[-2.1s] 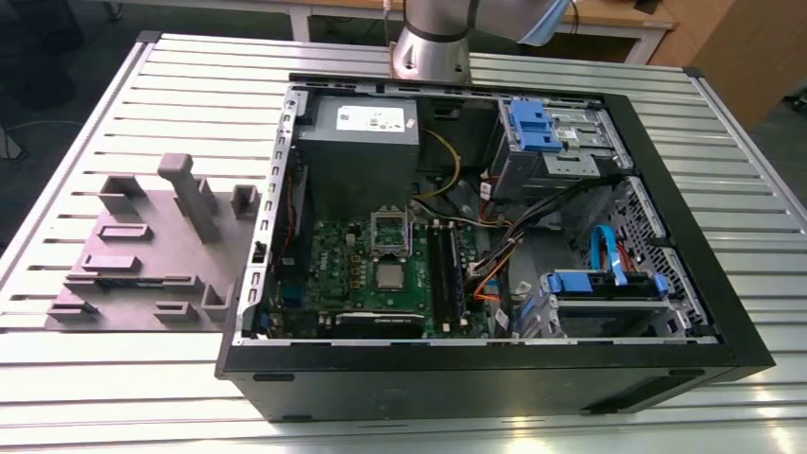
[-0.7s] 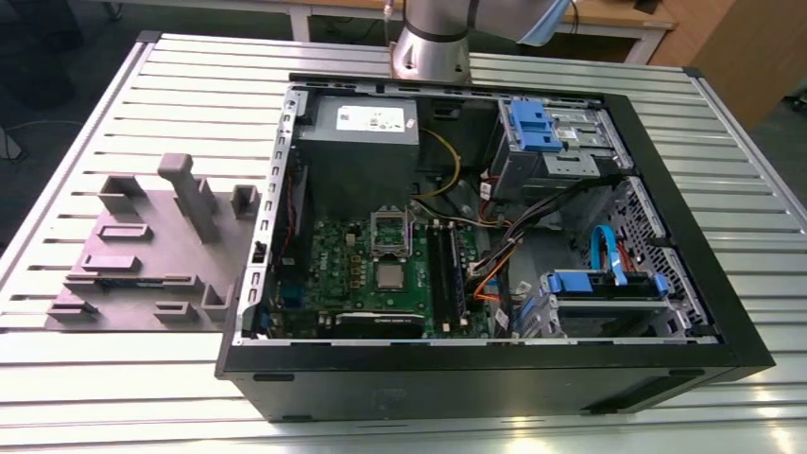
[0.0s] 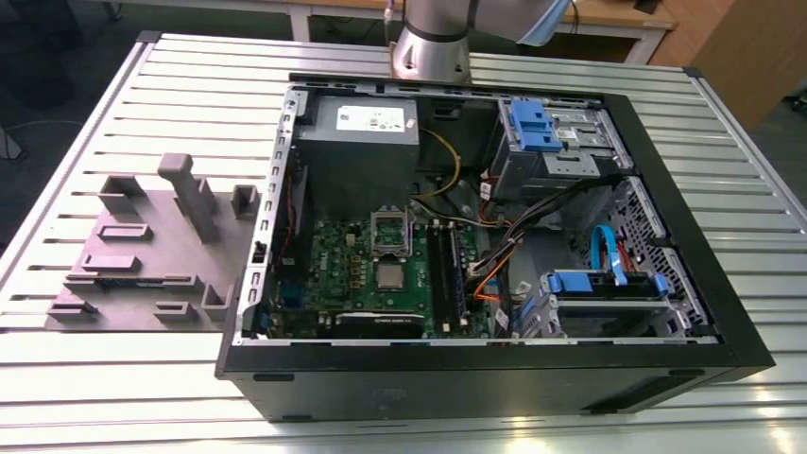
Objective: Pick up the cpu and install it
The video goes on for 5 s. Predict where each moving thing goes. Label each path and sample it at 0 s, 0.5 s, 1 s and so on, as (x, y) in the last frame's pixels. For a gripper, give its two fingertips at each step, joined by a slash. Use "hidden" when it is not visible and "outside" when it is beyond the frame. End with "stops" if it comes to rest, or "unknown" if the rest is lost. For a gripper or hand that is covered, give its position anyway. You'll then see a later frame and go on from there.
gripper: outside outside outside outside (458, 10)/(457, 10) (455, 20)/(455, 20) (453, 30)/(453, 30) (451, 39)/(451, 39) (449, 48)/(449, 48) (447, 56)/(447, 56) (445, 64)/(445, 64)

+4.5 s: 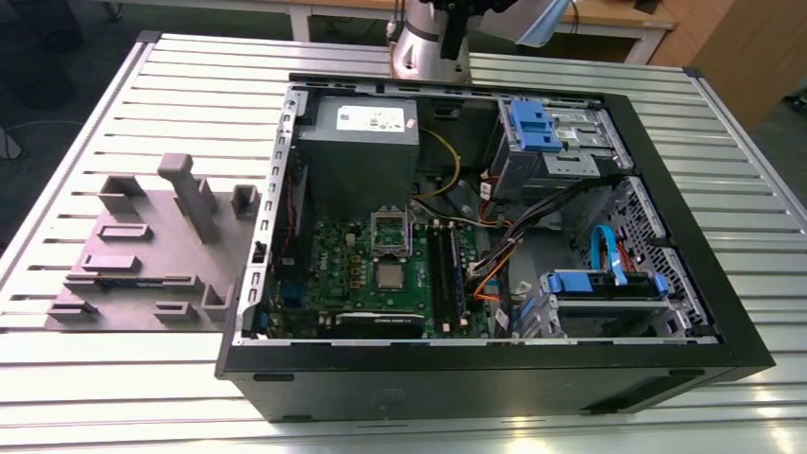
gripper: (447, 56)/(447, 56) (445, 64)/(445, 64) (443, 74)/(443, 74) (443, 92)/(443, 92) (443, 93)/(443, 93) (444, 94)/(443, 94) stops

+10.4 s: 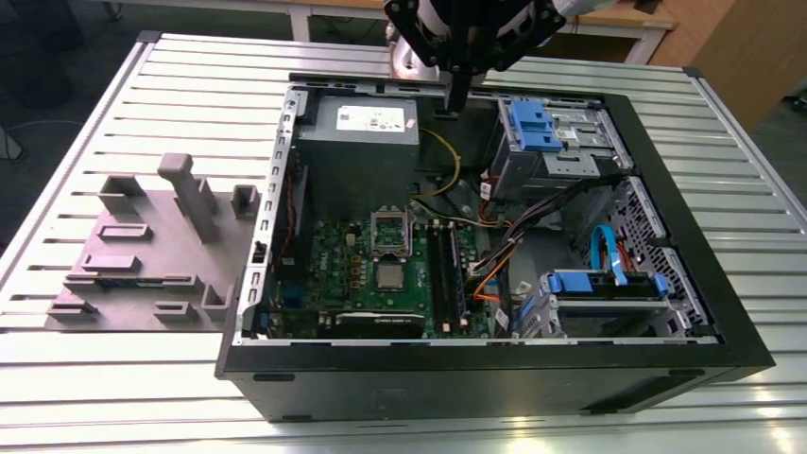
gripper: (455, 109)/(455, 109) (453, 117)/(453, 117) (452, 125)/(452, 125) (450, 133)/(450, 133) (449, 140)/(448, 140) (447, 147)/(446, 147) (445, 154)/(445, 154) (441, 163)/(441, 163) (434, 170)/(434, 170) (428, 178)/(428, 178) (423, 185)/(422, 185)

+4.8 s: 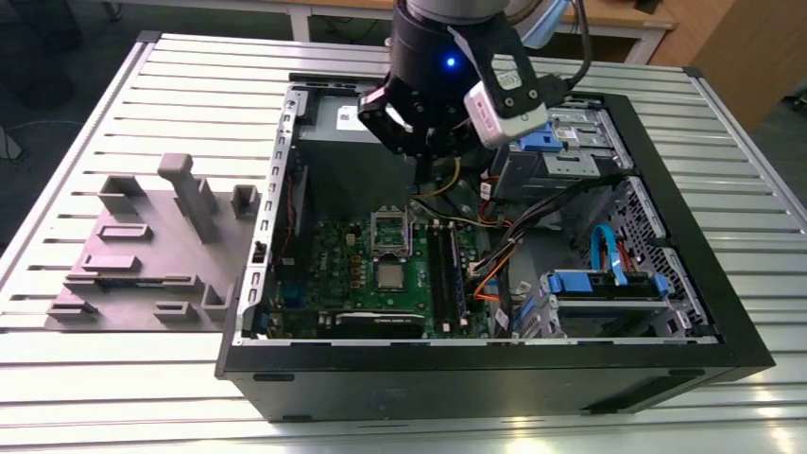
gripper: (424, 182)/(424, 182) (422, 187)/(422, 187) (422, 187)/(422, 187) (421, 196)/(421, 196) (420, 207)/(420, 207) (419, 215)/(419, 215) (418, 223)/(417, 223) (416, 230)/(416, 230) (414, 236)/(414, 236) (413, 242)/(413, 242) (412, 247)/(411, 247)

